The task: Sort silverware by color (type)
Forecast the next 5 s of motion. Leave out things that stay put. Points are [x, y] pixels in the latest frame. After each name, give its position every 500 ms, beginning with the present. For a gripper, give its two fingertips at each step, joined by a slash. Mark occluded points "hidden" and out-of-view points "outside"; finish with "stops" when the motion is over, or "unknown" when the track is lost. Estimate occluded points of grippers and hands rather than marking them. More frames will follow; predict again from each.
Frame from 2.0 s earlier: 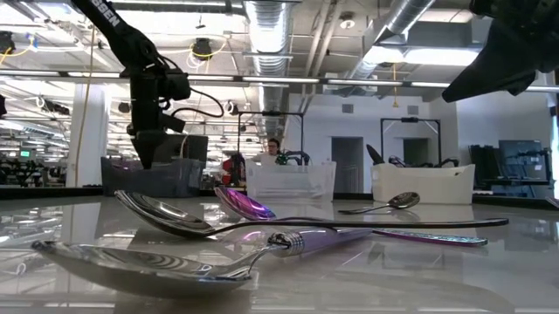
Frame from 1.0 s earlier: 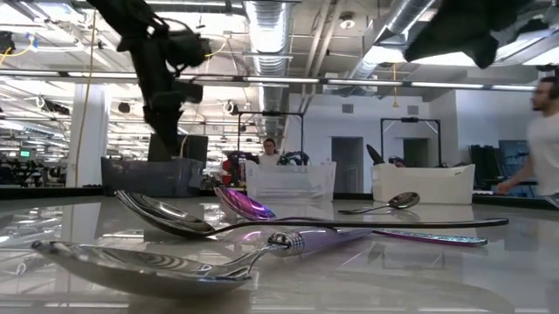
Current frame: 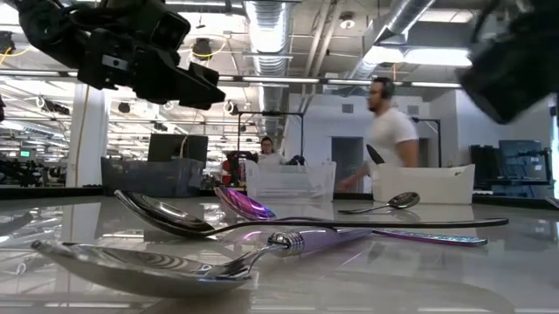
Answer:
iridescent spoon with teal handle: hidden hidden hidden hidden hidden [433, 133] [302, 69] [255, 55] [252, 60] [230, 81] [194, 118]
robot's left gripper: [222, 95]/[210, 92] [232, 94]/[220, 90] [232, 94]/[220, 90] [233, 94]/[221, 90] [230, 99]/[218, 95] [228, 104]/[216, 101] [260, 86]/[254, 78] [268, 84]/[262, 76] [258, 91]/[258, 91] [204, 109]/[204, 109] [149, 137]/[149, 137]
robot's right gripper: outside outside outside outside outside [472, 137]/[472, 137] [292, 68]/[292, 68] [256, 57]/[257, 57] [257, 59]/[257, 61] [281, 82]/[287, 94] [297, 88]/[300, 103]

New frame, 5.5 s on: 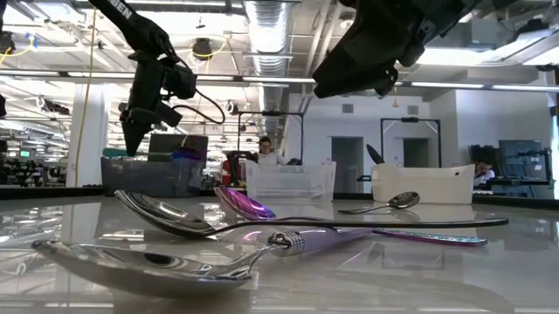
iridescent spoon with teal handle: [157, 154] [161, 165] hidden hidden hidden hidden hidden hidden hidden hidden hidden
robot's left gripper: [132, 155]/[132, 155] [132, 155]/[132, 155] [138, 137]/[139, 139] [139, 155]/[138, 155] [129, 154]/[128, 154] [158, 154]/[158, 153] [161, 160]/[160, 160] [170, 161]/[169, 162] [183, 145]/[183, 147] [157, 158]/[156, 159] [159, 152]/[158, 152]

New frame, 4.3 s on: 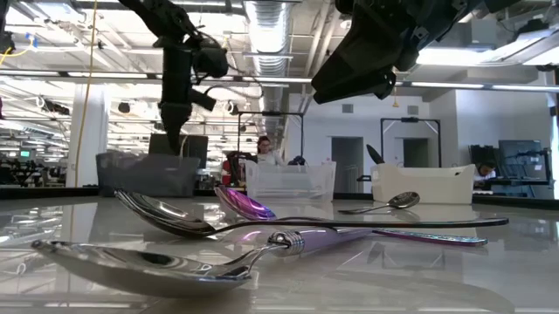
large silver spoon: [271, 222] [271, 222] [271, 222] [271, 222] [271, 222] [271, 222] [265, 222] [255, 222] [253, 222] hidden [402, 120]
robot's left gripper: [175, 145]/[174, 147] [144, 163]/[142, 164] [143, 161]/[141, 159] [109, 170]/[105, 172] [123, 157]/[122, 158] [128, 143]/[121, 138] [134, 143]/[121, 138] [126, 137]/[111, 132] [126, 137]/[111, 131] [136, 137]/[121, 132] [158, 127]/[145, 124]
robot's right gripper: [313, 86]/[315, 99] [313, 87]/[315, 99] [311, 89]/[313, 100] [312, 88]/[314, 100] [315, 83]/[317, 97] [305, 133]/[311, 146] [268, 151]/[276, 168] [253, 230]/[268, 234] [268, 255]/[274, 252] [255, 53]/[256, 56] [384, 100]/[384, 99]

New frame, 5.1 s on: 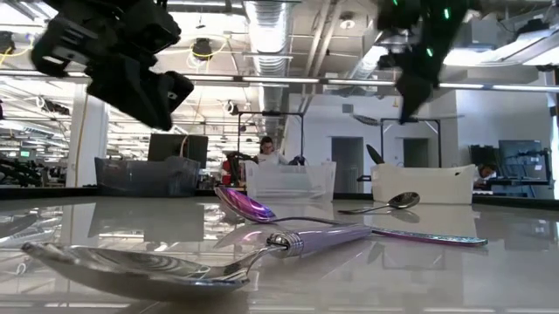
large silver spoon: [402, 120] [411, 152] hidden hidden hidden hidden hidden hidden hidden hidden hidden
dark metal spoon: [397, 174] [397, 174] [400, 174] [403, 174] [406, 171] [411, 160] [415, 150] [418, 143] hidden hidden hidden
robot's left gripper: [169, 127]/[158, 124] [200, 116]/[193, 114] [199, 117]/[192, 115] [192, 123]/[185, 121] [192, 121]/[184, 119] [191, 122]/[183, 120] [191, 123]/[183, 121] [193, 121]/[185, 118] [188, 124]/[181, 122] [187, 110]/[178, 105] [153, 97]/[137, 91]
robot's right gripper: [397, 120]/[398, 119] [408, 154]/[408, 153] [416, 171]/[417, 170] [415, 152]/[415, 148] [407, 174]/[403, 170] [399, 176]/[398, 175] [392, 117]/[392, 117] [413, 155]/[413, 155] [419, 156]/[419, 152] [390, 86]/[394, 94] [362, 53]/[365, 72]

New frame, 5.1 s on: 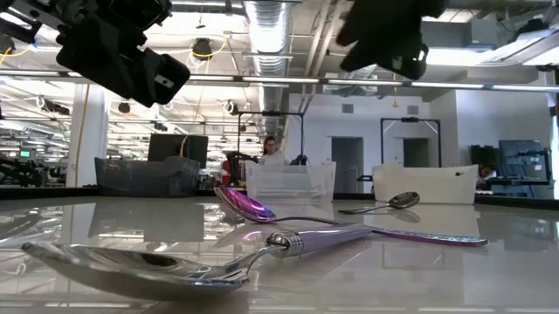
lavender-handled spoon: hidden hidden hidden hidden hidden [22, 208] [31, 207] [39, 206] [43, 194] [45, 186] [53, 186]
iridescent purple utensil: hidden hidden hidden hidden hidden [10, 204] [16, 204] [22, 203] hidden hidden hidden
robot's left gripper: [151, 100]/[135, 94] [112, 131]/[95, 125] outside outside outside outside [80, 160]/[79, 159] outside outside outside outside
robot's right gripper: [342, 47]/[346, 70] [278, 132]/[288, 142] [319, 131]/[313, 134] [387, 114]/[364, 121] [420, 106]/[387, 115] [410, 107]/[381, 116] [412, 107]/[386, 116] [414, 104]/[385, 113] [412, 102]/[383, 112] [415, 101]/[385, 112] [237, 21]/[224, 36]

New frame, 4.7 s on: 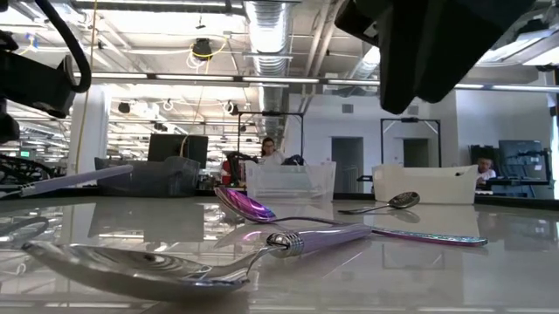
lavender-handled spoon: [45, 186] [57, 186] [69, 187] [73, 186] [75, 185] [77, 183] [157, 168] [260, 133] [287, 147] hidden hidden
iridescent purple utensil: hidden hidden [26, 202] [34, 198] [45, 193] [55, 188] [52, 193] [61, 212] stops
robot's left gripper: outside outside [1, 213]/outside [17, 209]/outside [31, 206]/[2, 221] [38, 204]/[11, 218] [36, 180]/[12, 195] [25, 176]/[2, 192] [40, 175]/[21, 189] [39, 175]/[21, 188] [74, 177]/[47, 189]
robot's right gripper: [417, 100]/[386, 111] [163, 38]/[162, 44] [120, 130]/[126, 125] [138, 171]/[143, 161] [155, 182]/[158, 174] [156, 182]/[156, 180] [215, 165]/[215, 165] [298, 126]/[298, 124] [313, 141]/[313, 139] [320, 142]/[320, 137] [337, 91]/[335, 97]

